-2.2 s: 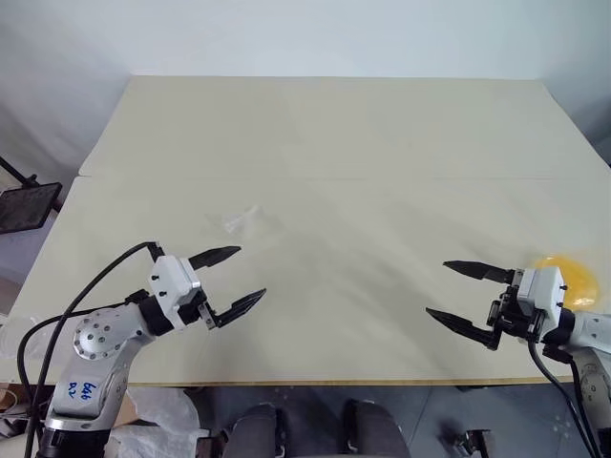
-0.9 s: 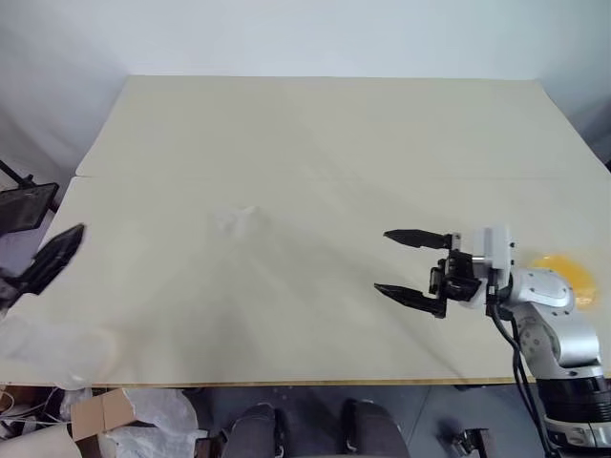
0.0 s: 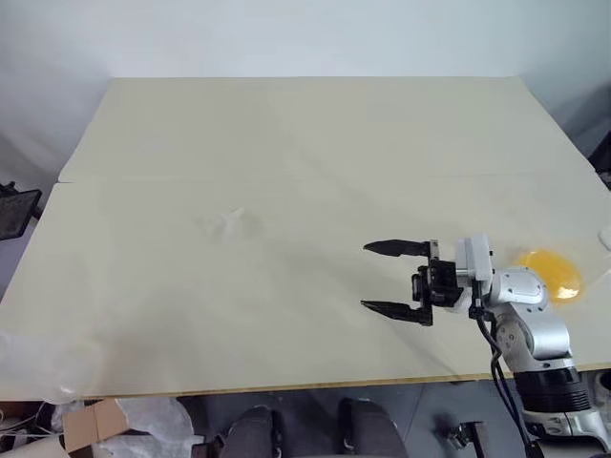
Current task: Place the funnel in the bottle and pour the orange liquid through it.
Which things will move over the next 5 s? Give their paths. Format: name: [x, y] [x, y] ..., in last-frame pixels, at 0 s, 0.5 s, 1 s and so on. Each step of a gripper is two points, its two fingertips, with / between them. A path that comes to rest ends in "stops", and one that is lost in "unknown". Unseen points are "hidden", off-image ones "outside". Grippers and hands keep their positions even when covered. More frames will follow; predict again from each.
translucent conical flask: [48, 365] [48, 365] [48, 364] [50, 351] [236, 248] [343, 224] [372, 220] [369, 216] [376, 208] [374, 211] [374, 213]
clear plastic funnel: [226, 225] [226, 225] [226, 225] [228, 224] [237, 223] stops
large clear juice bottle: [570, 262] [570, 262] [570, 262] [572, 265] [582, 272] stops
left gripper: outside outside [2, 353]/[43, 360] [18, 317]/[50, 324] [235, 215]/[254, 240] [357, 196]/[369, 228] [384, 191]/[397, 227] [371, 180]/[386, 218] [308, 187]/[330, 220] [217, 212]/[249, 237] [192, 239]/[228, 255]
right gripper: [363, 247]/[360, 302] [352, 257]/[354, 314] [348, 258]/[350, 316] [348, 254]/[347, 311] [435, 252]/[410, 297] [503, 283]/[456, 313] [523, 293]/[468, 318] [518, 281]/[464, 308] [487, 265]/[442, 300] [437, 244]/[408, 290] [415, 243]/[392, 289]

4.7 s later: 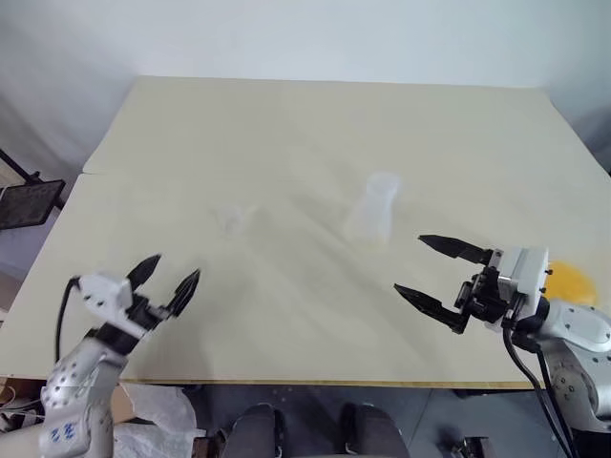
clear plastic funnel: [239, 223] [239, 223] [239, 223] [265, 206] [354, 163] [392, 157] [392, 168] [394, 173] stops
left gripper: [161, 254]/[200, 269] [212, 229]/[246, 246] [248, 217]/[276, 228] [265, 206]/[275, 210] [338, 161]/[342, 166] [376, 152]/[380, 159] [377, 167]/[379, 174] [390, 148]/[386, 186] [319, 161]/[329, 204] [285, 191]/[297, 231] [289, 216]/[298, 256]
right gripper: [418, 237]/[393, 283] [412, 247]/[390, 293] [413, 252]/[389, 296] [436, 247]/[404, 288] [509, 252]/[460, 281] [539, 258]/[481, 281] [535, 256]/[478, 278] [533, 254]/[476, 277] [595, 264]/[553, 283] outside outside

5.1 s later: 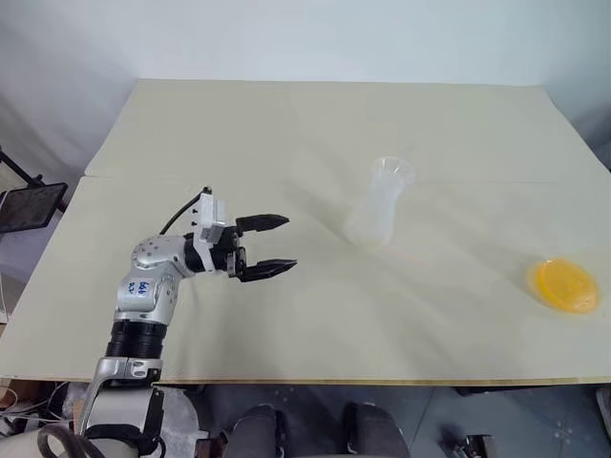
large clear juice bottle: [584, 274] [581, 266] [577, 257] [512, 190] [484, 154] [483, 138] [479, 128] [479, 120] [475, 118] [477, 116] [480, 115]
left gripper: [289, 220]/[298, 261] [294, 227]/[300, 271] [297, 227]/[304, 272] [308, 203]/[321, 245] [319, 191]/[336, 232] [325, 191]/[345, 229] [325, 193]/[349, 228] [325, 195]/[350, 230] [327, 192]/[353, 227] stops
right gripper: outside outside [609, 212]/[604, 217] [536, 147]/[501, 171] [477, 123]/[440, 159] [450, 121]/[423, 160] [434, 119]/[416, 163] [429, 117]/[415, 160] stops

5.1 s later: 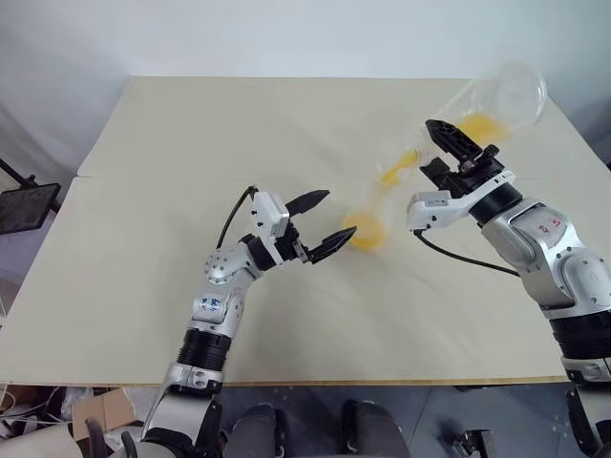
large clear juice bottle: [480, 114] [479, 114] [480, 112] [480, 111] [479, 107] [479, 102] [478, 101] [475, 113] [563, 153] [573, 196] [567, 230]
right gripper: [426, 120]/[417, 163] [423, 124]/[416, 166] [423, 124]/[416, 166] [423, 123]/[416, 165] [420, 123]/[415, 164] [419, 119]/[415, 161] [422, 118]/[415, 160] [434, 109]/[413, 153] [609, 107]/[568, 114] [609, 155]/[587, 160] [609, 192]/[589, 198]

